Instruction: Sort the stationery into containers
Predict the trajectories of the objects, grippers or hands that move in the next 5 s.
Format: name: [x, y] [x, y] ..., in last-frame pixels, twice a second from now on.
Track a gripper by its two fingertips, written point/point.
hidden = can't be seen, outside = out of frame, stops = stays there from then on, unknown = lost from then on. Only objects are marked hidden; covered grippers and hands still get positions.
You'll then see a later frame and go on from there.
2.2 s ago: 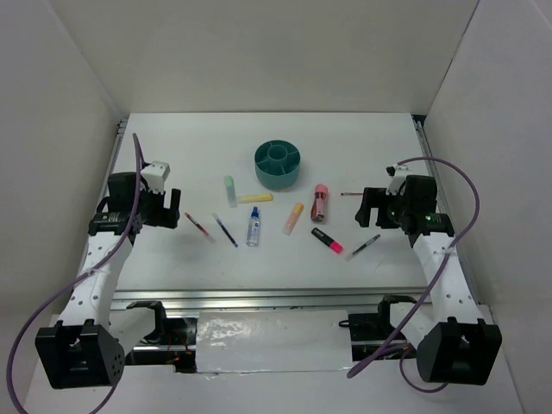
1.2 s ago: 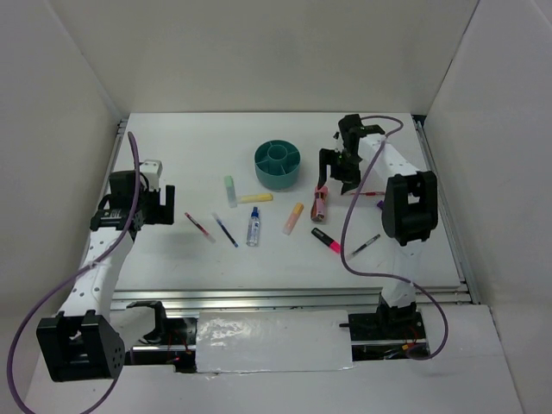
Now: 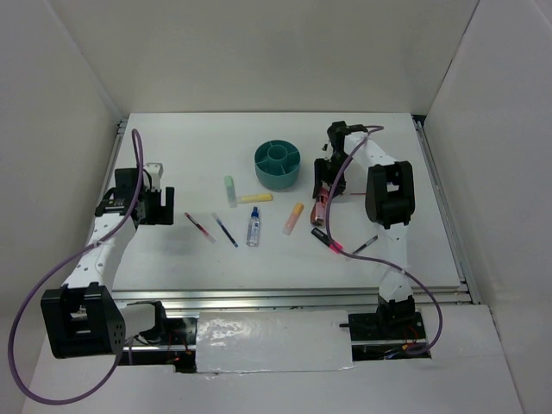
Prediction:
pink-capped tube of pens: [320, 206] [324, 160] [306, 149] [287, 139] [278, 148] [277, 153] stops
robot's left gripper: [143, 216]/[171, 217] [140, 214]/[169, 214] [140, 209]/[170, 211] [147, 208]/[176, 212] [148, 209]/[176, 213] [148, 210]/[176, 214] [147, 210]/[175, 214] [147, 210]/[175, 214] [149, 201]/[176, 208] [203, 203]/[223, 217] [245, 211]/[263, 220]
robot's right gripper: [315, 198]/[328, 201] [321, 151]/[335, 151] [306, 134]/[320, 129] [280, 128]/[293, 123] [269, 134]/[283, 129] [269, 139]/[282, 134] [269, 140]/[282, 135] [263, 143]/[288, 133] [284, 134]/[313, 126] [342, 177]/[370, 176] [362, 193]/[391, 196]

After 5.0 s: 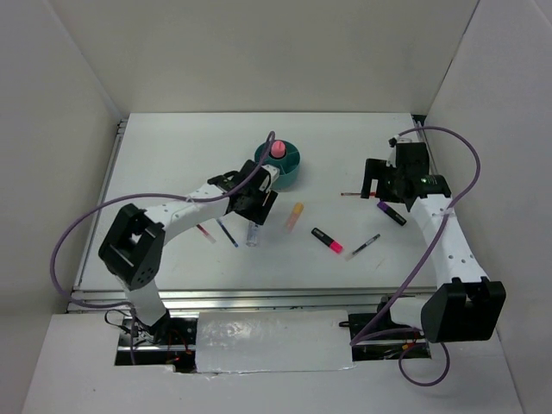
clear spray bottle with blue cap: [254, 227] [254, 227] [254, 227] [250, 223] [236, 194] [236, 154] [249, 138] [260, 136] [261, 144] [262, 152] [260, 154]
robot's left gripper: [245, 211]/[263, 220] [247, 214]/[263, 220] [245, 218]/[261, 222] [248, 223]/[259, 226] [239, 203]/[249, 205] [228, 143]/[238, 146] [248, 123]/[256, 128] [260, 127]/[267, 133] [260, 130]/[267, 136] [247, 128]/[264, 142] [191, 78]/[214, 103]
robot's right gripper: [362, 193]/[391, 196] [364, 197]/[392, 202] [364, 198]/[391, 204] [364, 199]/[390, 204] [361, 200]/[386, 204] [359, 198]/[383, 202] [357, 199]/[382, 203] [358, 197]/[382, 202] [359, 197]/[382, 202] [359, 194]/[383, 199] [367, 196]/[393, 196]

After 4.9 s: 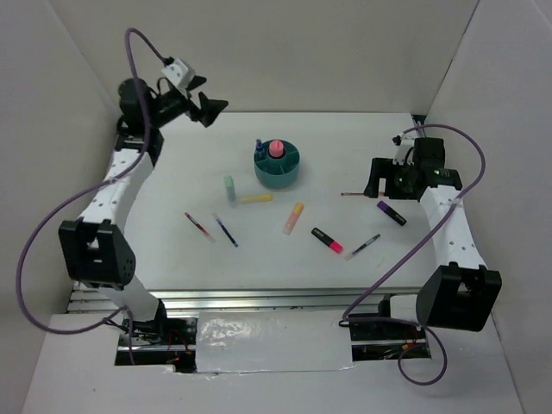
black highlighter with pink cap: [327, 240] [327, 240] [327, 240] [326, 239] [324, 237] [322, 236] [312, 232] [306, 237] [304, 238] [304, 238] [304, 243]
robot's left gripper: [207, 80]/[228, 101] [169, 162]/[193, 181] [169, 205]/[191, 224] [186, 196]/[207, 216] [201, 194]/[220, 215] [218, 196]/[233, 221] [280, 236]/[273, 263] [307, 241]/[296, 262] [314, 247]/[302, 263] [310, 244]/[307, 249] [316, 254]/[313, 259]
robot's right gripper: [366, 193]/[391, 194] [375, 210]/[403, 206] [352, 231]/[366, 225] [334, 241]/[346, 233] [319, 241]/[330, 232] [317, 235]/[323, 231] [305, 231]/[311, 230] [299, 235]/[306, 235] [297, 235]/[304, 236] [296, 234]/[303, 235] [291, 220]/[312, 221]

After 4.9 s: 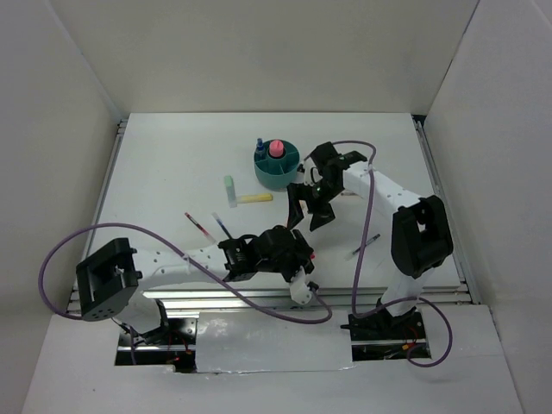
black highlighter with pink cap: [304, 243] hidden [289, 112] [288, 121] [286, 126] [284, 130] [284, 143] [284, 149] stops
robot's left gripper: [312, 251]/[309, 256] [326, 155]/[329, 161] [289, 101]/[293, 104] [292, 108]/[295, 112] [283, 116]/[287, 119] [285, 119]/[288, 122] [281, 120]/[291, 130] [273, 101]/[287, 113] [246, 125]/[263, 144] [242, 153]/[258, 172] [245, 159]/[259, 178]
robot's right gripper: [289, 228]/[310, 229] [350, 147]/[367, 156] [352, 170]/[365, 181] [356, 173]/[369, 184] [357, 174]/[369, 186] [356, 175]/[369, 187] [356, 175]/[369, 187] [382, 192]/[400, 195] [399, 203]/[416, 198] [395, 211]/[410, 205] [392, 219]/[403, 213]

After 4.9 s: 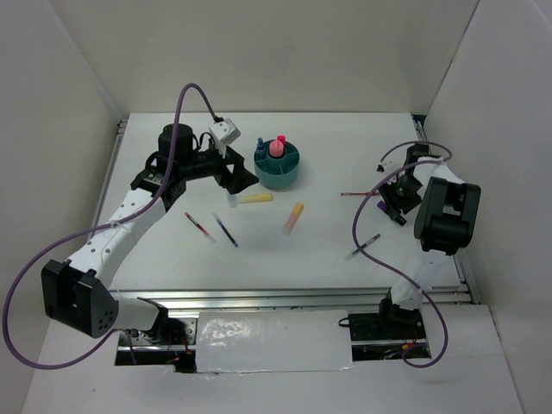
black highlighter with purple cap: [392, 213] [392, 210] [386, 199] [323, 184] [293, 180] [288, 184] [284, 182] [274, 151] [298, 129] [290, 132] [287, 137]
robot's left gripper: [245, 160]/[259, 178] [245, 159]/[259, 177] [245, 160]/[260, 174] [251, 161]/[267, 167] [264, 167]/[276, 166] [272, 168]/[279, 166] [276, 168]/[278, 167] [266, 134]/[270, 135] [302, 115]/[306, 118] [294, 124]/[297, 127] [291, 125]/[295, 128]
robot's right gripper: [392, 219]/[404, 213] [393, 217]/[401, 212] [391, 214]/[396, 210] [320, 184]/[325, 178] [291, 187]/[297, 181] [287, 191]/[292, 185] [284, 191]/[290, 185] [322, 176]/[342, 166] [339, 178]/[359, 174] [338, 177]/[356, 173] [335, 180]/[354, 176]

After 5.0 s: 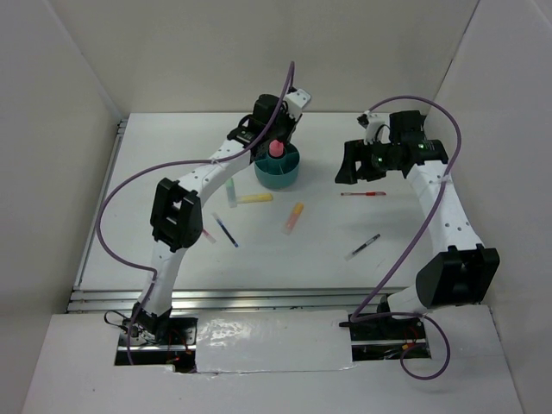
black highlighter with purple cap: [287, 136] [293, 157] stops
robot's left gripper: [291, 125]/[295, 128] [288, 123]/[299, 132] [286, 123]/[296, 131] [256, 106]/[275, 115] [221, 131]/[238, 138] [224, 142]/[237, 150] [258, 97]/[280, 107] [271, 129]/[285, 138] [268, 123]/[283, 132] [272, 128]/[285, 137] [274, 129]/[284, 136]
robot's right gripper: [335, 180]/[354, 176] [334, 181]/[353, 177] [334, 180]/[352, 177] [307, 168]/[321, 166] [299, 156]/[311, 154] [301, 140]/[309, 133] [325, 166]/[334, 162] [340, 168]/[350, 165] [340, 169]/[349, 167] stops

